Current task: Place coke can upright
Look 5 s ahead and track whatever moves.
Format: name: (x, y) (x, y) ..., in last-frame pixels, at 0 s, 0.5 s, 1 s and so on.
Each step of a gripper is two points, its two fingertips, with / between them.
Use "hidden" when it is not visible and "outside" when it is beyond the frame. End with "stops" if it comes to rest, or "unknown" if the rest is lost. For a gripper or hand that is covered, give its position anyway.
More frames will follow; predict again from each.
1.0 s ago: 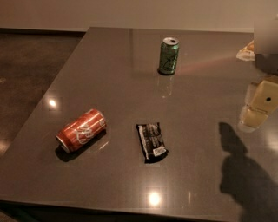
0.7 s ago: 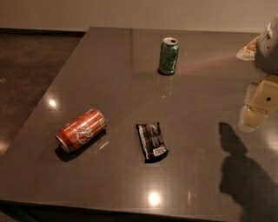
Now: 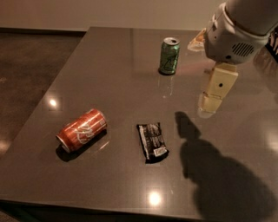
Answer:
red coke can: (81, 131) (81, 131) (81, 131) (81, 131) (81, 131) (81, 131) (81, 131) (81, 131) (81, 132) (82, 118) (83, 105)
robot gripper: (205, 114)/(190, 48) (171, 116)/(147, 51) (144, 126)/(108, 65) (126, 138)/(83, 82) (112, 147)/(64, 95) (105, 152)/(61, 106) (103, 154)/(62, 112) (96, 149)/(67, 117) (89, 144)/(73, 121) (88, 130)/(75, 107) (87, 116)/(77, 93)

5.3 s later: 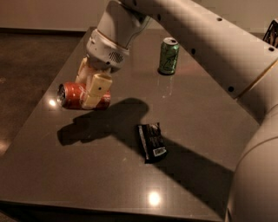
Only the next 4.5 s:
red coke can: (83, 96) (83, 89) (85, 85) (88, 81) (90, 80) (91, 80) (93, 82) (96, 83) (99, 82) (99, 82)
robot gripper: (87, 107)/(79, 84) (84, 100)/(79, 78) (81, 94)/(81, 74) (82, 90)/(86, 71) (84, 88)/(90, 70) (85, 88)/(91, 70) (87, 89)/(93, 72) (91, 90)/(97, 73) (93, 89)/(99, 72) (94, 89)/(100, 72)

